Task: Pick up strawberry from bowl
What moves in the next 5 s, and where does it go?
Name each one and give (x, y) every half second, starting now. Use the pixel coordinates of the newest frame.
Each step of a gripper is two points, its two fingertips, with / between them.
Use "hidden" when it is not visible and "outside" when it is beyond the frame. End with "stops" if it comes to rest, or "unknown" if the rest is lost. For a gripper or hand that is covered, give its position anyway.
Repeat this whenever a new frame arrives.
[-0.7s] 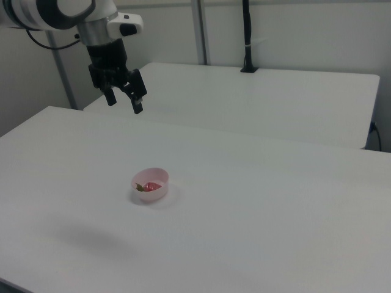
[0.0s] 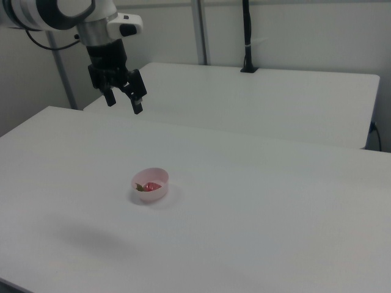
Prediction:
red strawberry with green leaves: (150, 187) (150, 187) (150, 187) (150, 187) (151, 185) (153, 179) (156, 173) (184, 195) (214, 222) (216, 227) (217, 233)
gripper: (138, 112)/(114, 105) (156, 136)/(124, 139) (163, 166)/(140, 162) (152, 182)/(141, 172) (155, 188)/(146, 177) (155, 195)/(149, 188) (160, 182)/(155, 176) (181, 180)/(173, 175) (223, 229)/(212, 223) (233, 238)/(212, 228) (209, 186)/(184, 175)

